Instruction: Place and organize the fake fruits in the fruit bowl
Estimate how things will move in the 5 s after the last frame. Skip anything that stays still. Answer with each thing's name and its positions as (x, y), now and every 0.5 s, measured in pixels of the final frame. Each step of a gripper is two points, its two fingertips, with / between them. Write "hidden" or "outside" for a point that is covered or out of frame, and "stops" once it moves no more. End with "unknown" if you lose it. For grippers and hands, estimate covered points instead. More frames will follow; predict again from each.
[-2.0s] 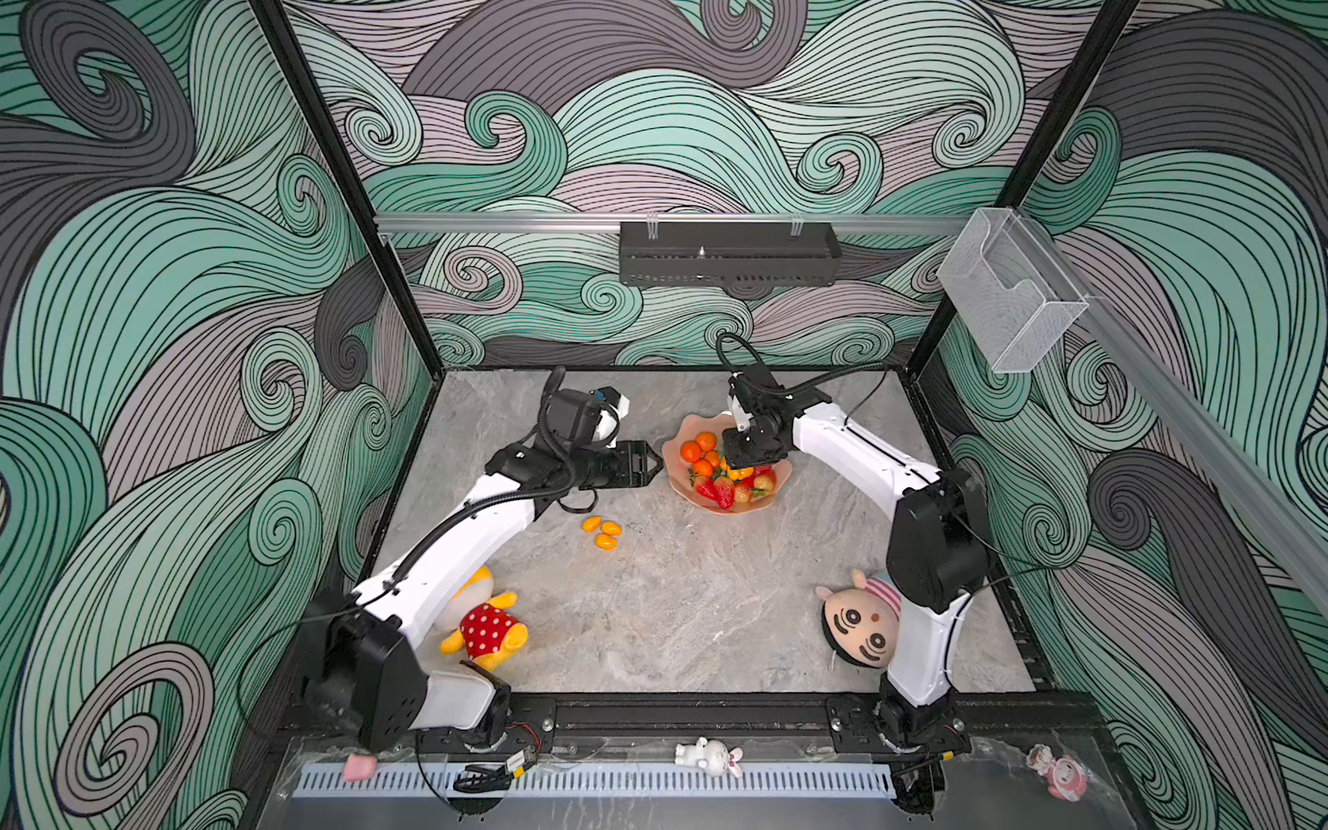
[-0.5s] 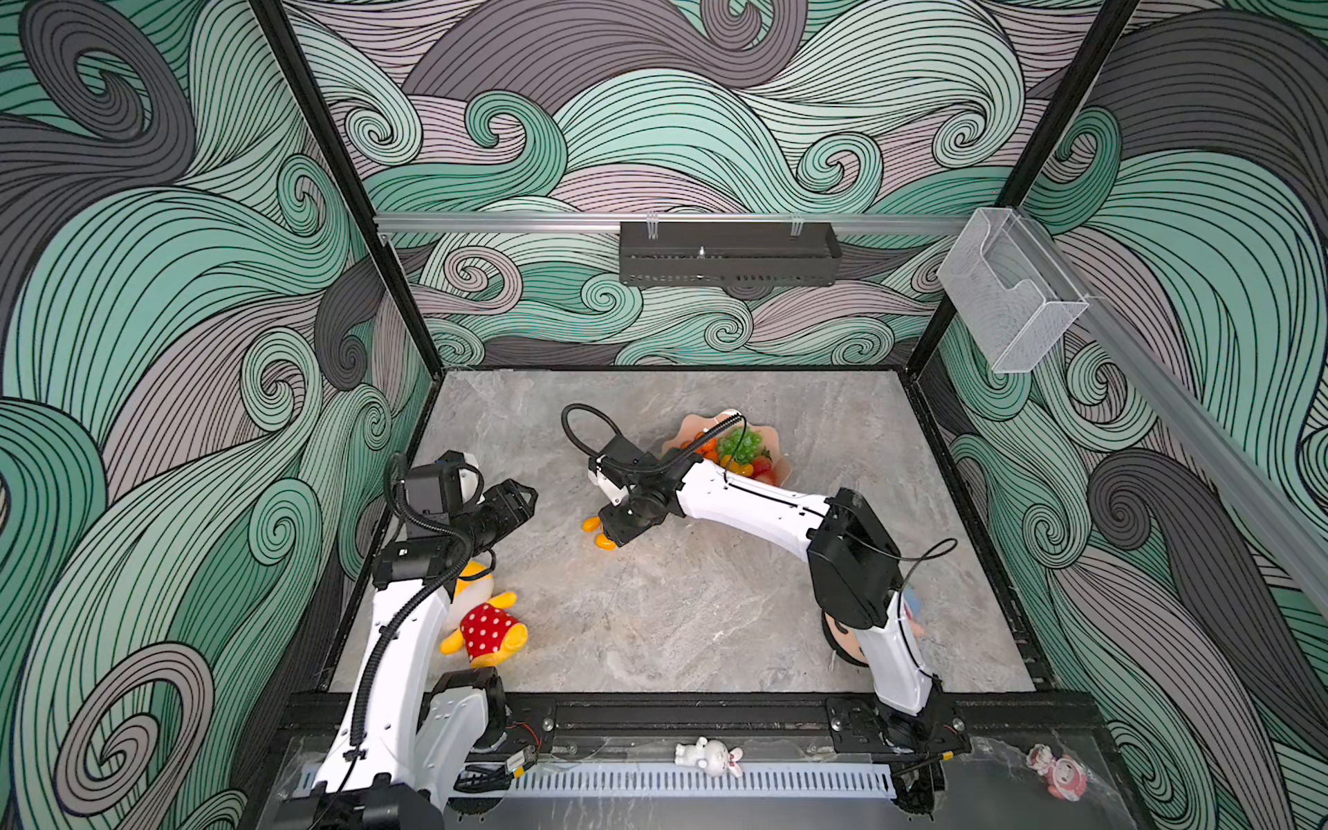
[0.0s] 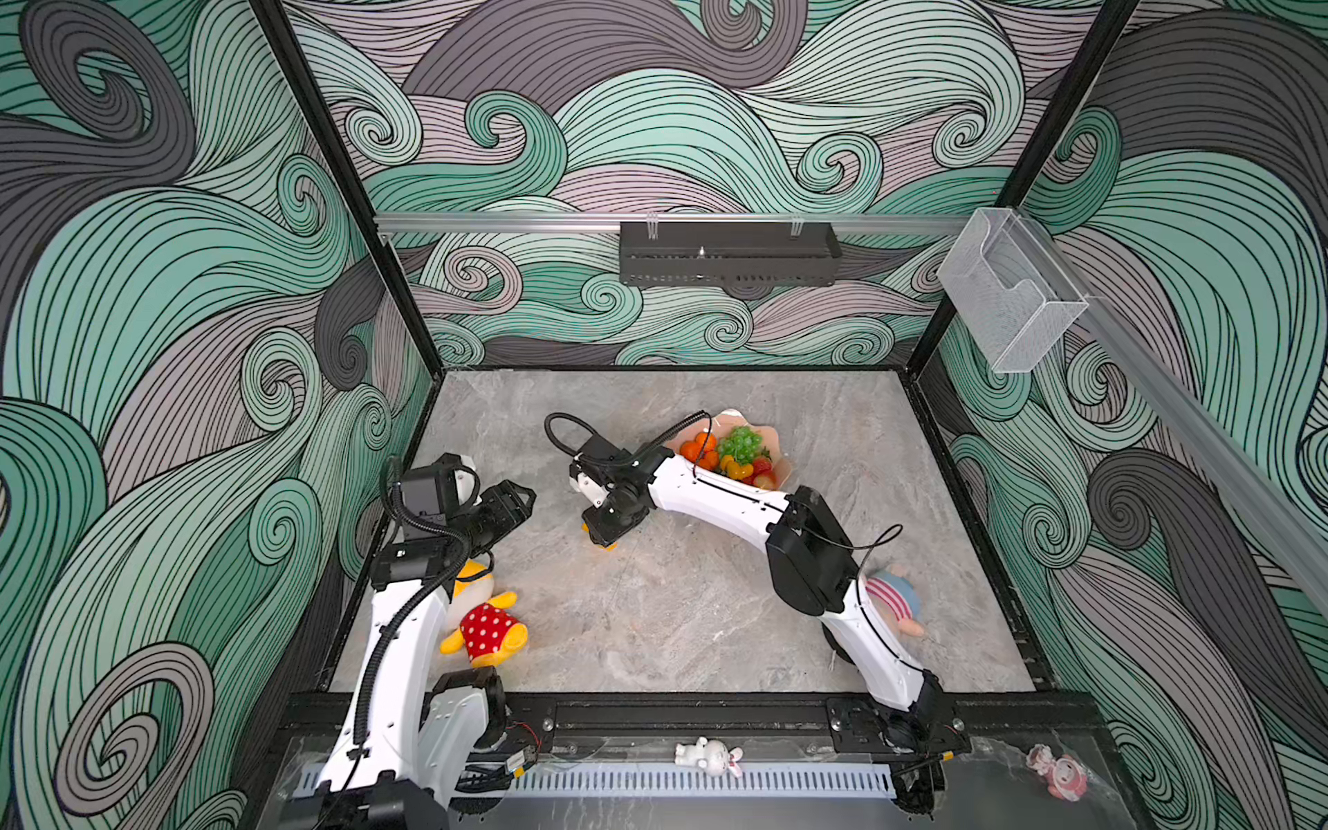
small orange kumquat: (606, 542) hidden hidden hidden hidden hidden hidden hidden hidden (741, 459) (741, 459)
robot's left gripper: (507, 516)/(533, 493) (509, 516)/(534, 493) (510, 517)/(536, 495) (511, 516)/(536, 494) (520, 514)/(544, 493) (553, 518)/(578, 501) (593, 512)/(620, 500) (642, 481)/(670, 472) (654, 474)/(681, 466) (653, 475)/(681, 467) (636, 466)/(666, 460)
robot's right gripper: (594, 540)/(609, 530) (595, 546)/(610, 535) (597, 548)/(610, 538) (598, 548)/(610, 540) (606, 552)/(615, 545) (643, 555)/(652, 549) (691, 513)/(700, 510) (733, 462)/(742, 462) (744, 456)/(753, 455) (739, 459)/(755, 457) (742, 448)/(764, 446)

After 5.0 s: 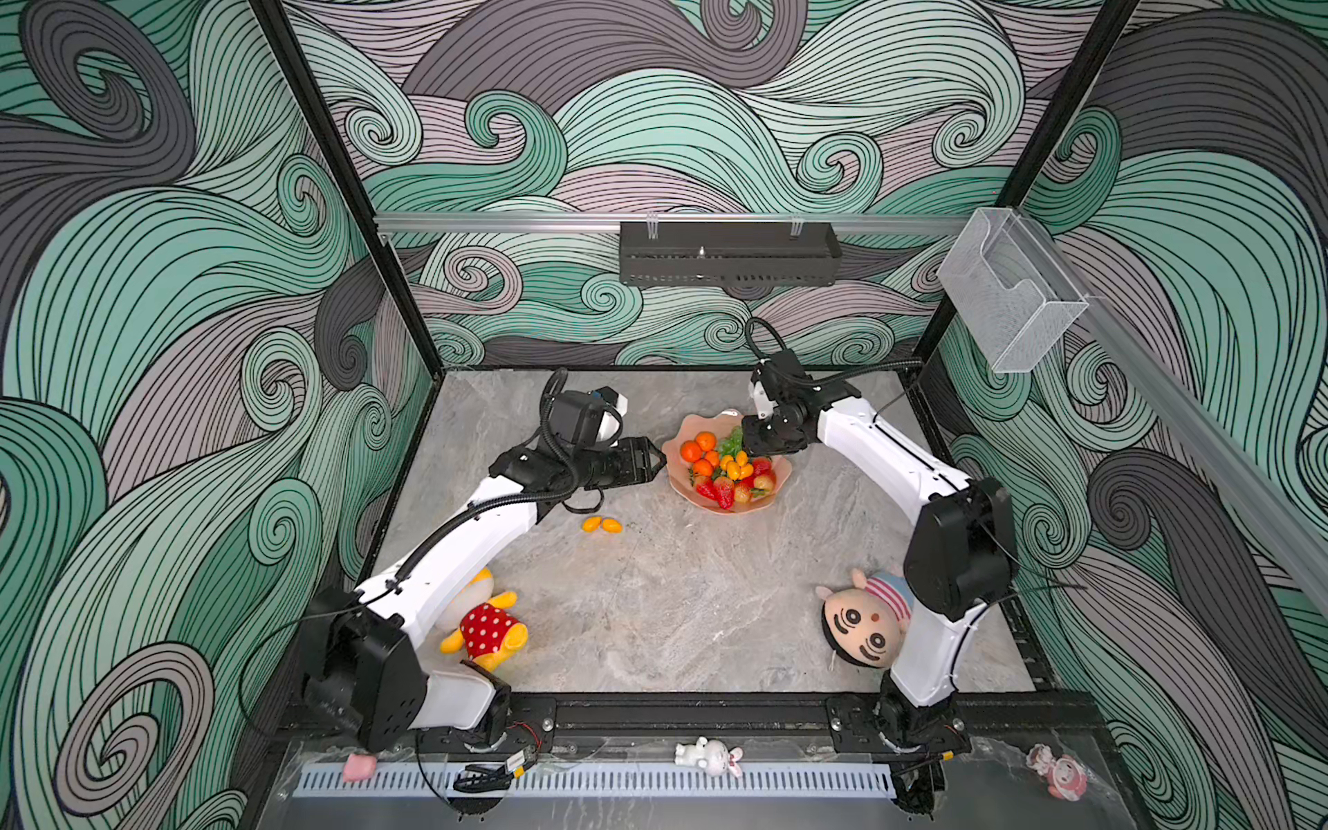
small orange kumquat: (610, 525) (610, 525) (610, 525) (610, 525) hidden hidden hidden hidden (666, 473) hidden hidden
robot's left gripper: (636, 466)/(666, 460) (564, 488)/(596, 477) (523, 508)/(551, 488) (524, 514)/(550, 494) (524, 514)/(549, 493) (524, 514)/(550, 493) (533, 514)/(557, 494) (550, 515)/(573, 497) (574, 519)/(598, 503) (595, 504)/(621, 489) (605, 483)/(630, 469)
robot's right gripper: (742, 448)/(764, 446) (665, 479)/(685, 471) (621, 519)/(638, 508) (606, 520)/(623, 506) (603, 531)/(617, 518) (606, 534)/(618, 524) (612, 535)/(621, 528) (632, 522)/(641, 516) (657, 492)/(666, 487) (686, 467)/(695, 464) (692, 463)/(701, 461)

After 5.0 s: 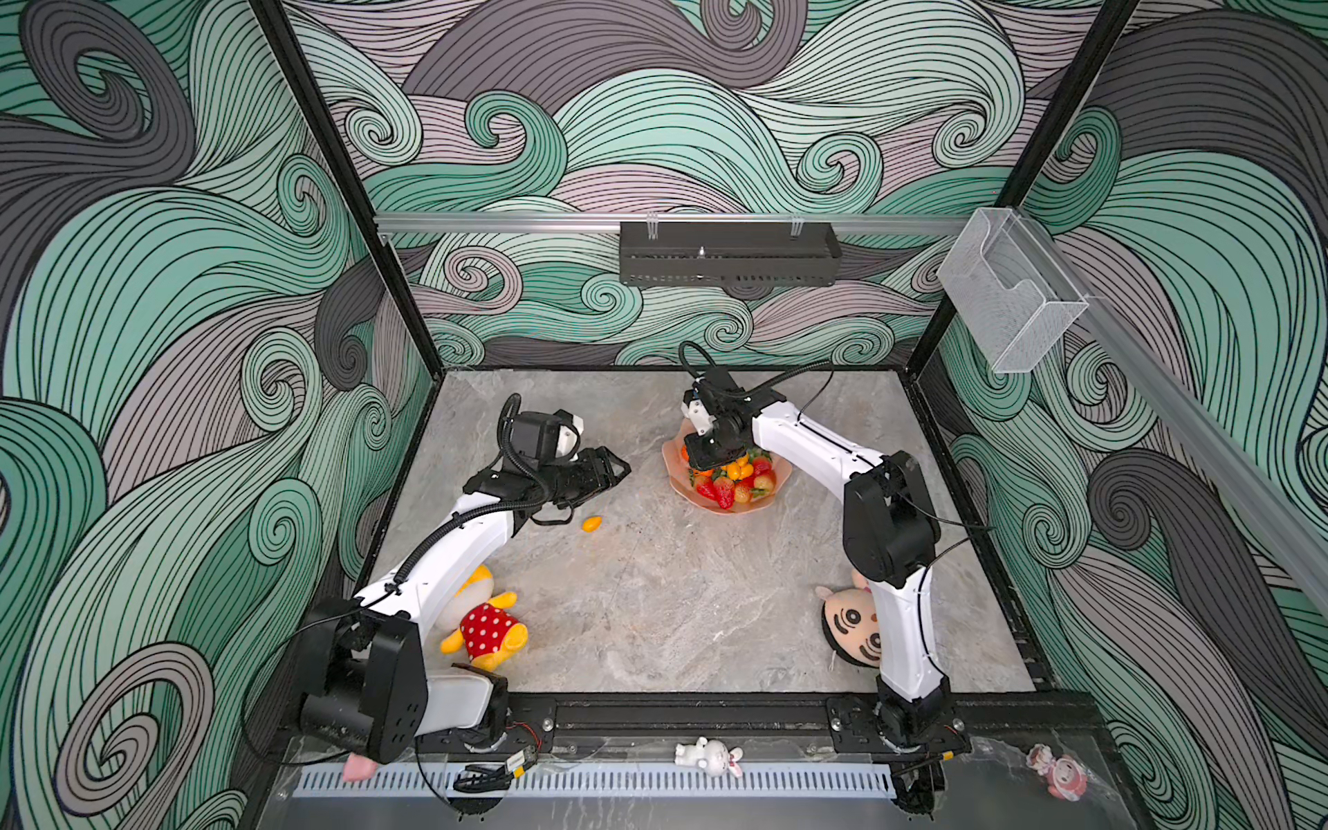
robot's left gripper: (605, 483)/(630, 469) (601, 485)/(628, 472) (594, 489)/(622, 477) (575, 491)/(604, 478) (536, 498)/(565, 481) (515, 509)/(541, 488) (507, 517)/(530, 494) stops
robot's right gripper: (692, 463)/(701, 461) (705, 457)/(714, 454) (703, 462)/(720, 457) (703, 445)/(724, 439) (656, 467)/(676, 457) (626, 497)/(645, 483) (601, 514)/(617, 499) (582, 516)/(599, 500) (574, 525)/(591, 509) stops

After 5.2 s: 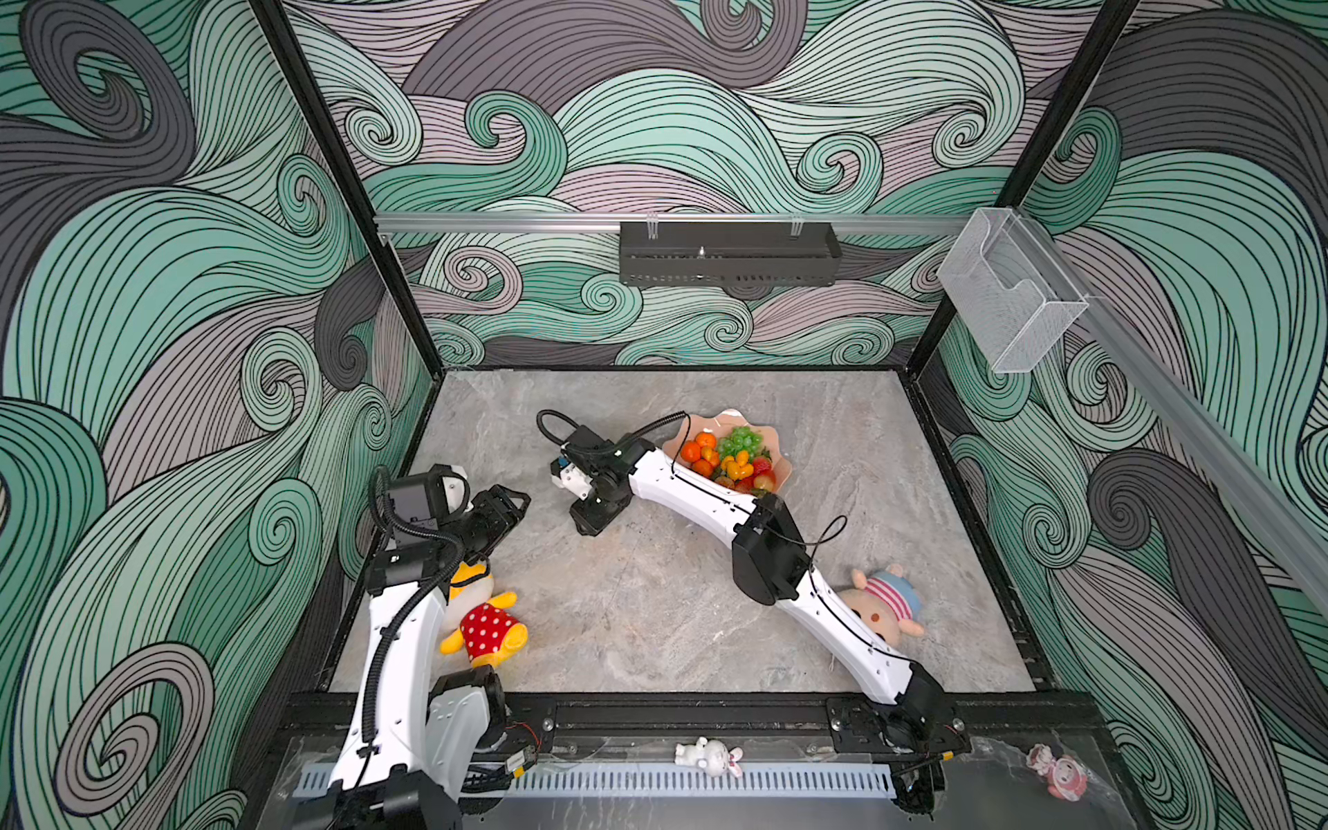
robot's left gripper: (506, 522)/(528, 498) (506, 522)/(528, 498) (508, 522)/(530, 498) (530, 518)/(551, 497) (576, 512)/(602, 496) (613, 488)/(640, 477) (625, 482)/(653, 472) (624, 482)/(652, 471) (581, 464)/(616, 456) (502, 463)/(560, 450) (467, 478)/(525, 466)
robot's right gripper: (581, 532)/(595, 519) (585, 532)/(598, 520) (588, 530)/(597, 522) (608, 527)/(615, 520) (665, 492)/(673, 488) (696, 452)/(704, 450) (706, 460)/(715, 457) (707, 460)/(721, 455) (717, 441)/(744, 434) (780, 454)/(837, 452) (843, 468)/(902, 478)

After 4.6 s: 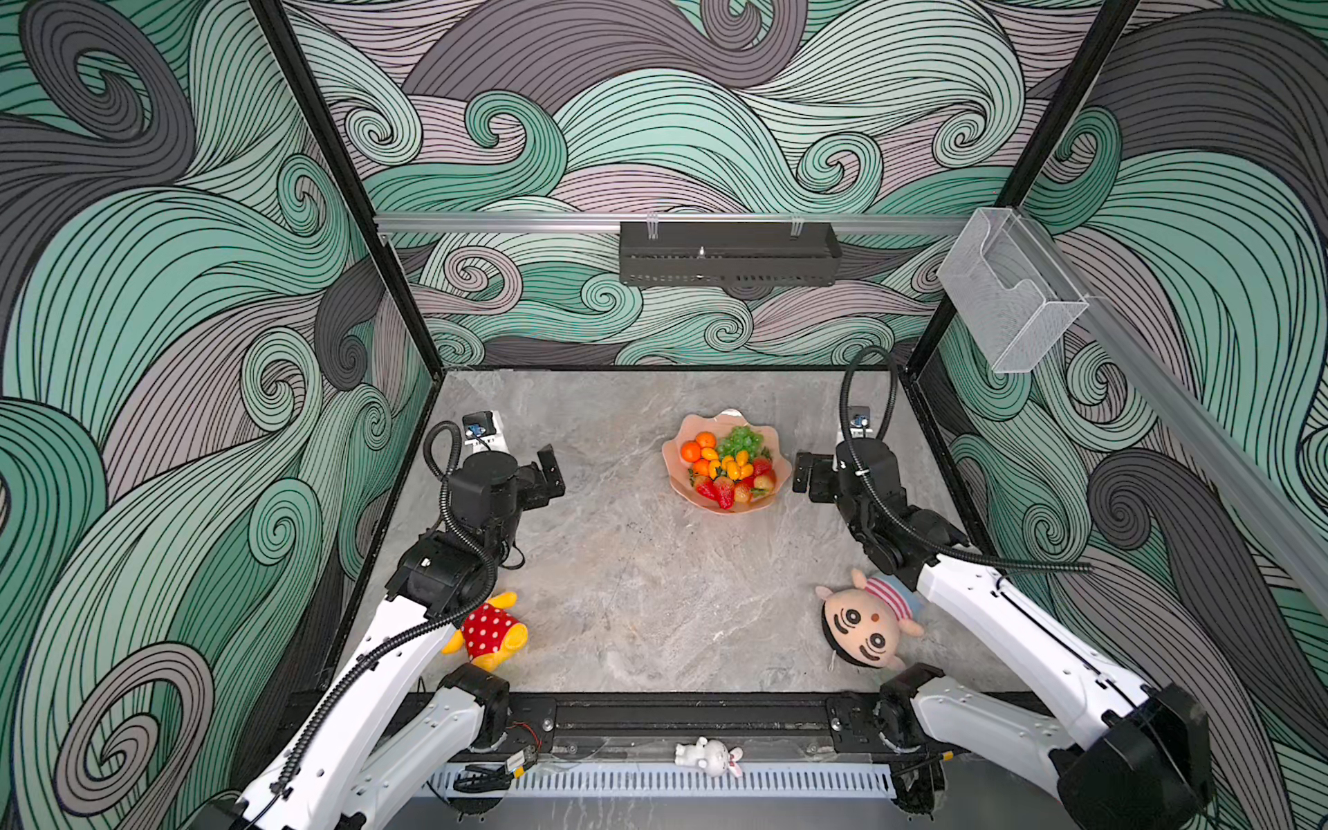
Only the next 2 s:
robot's left gripper: (490, 461)/(549, 448) (461, 485)/(518, 472) (456, 496)/(510, 482) (473, 487)/(525, 478) (481, 488)/(530, 480)
robot's right gripper: (800, 453)/(858, 456) (842, 473)/(900, 481) (838, 478)/(892, 485) (838, 470)/(890, 477) (832, 475)/(882, 481)

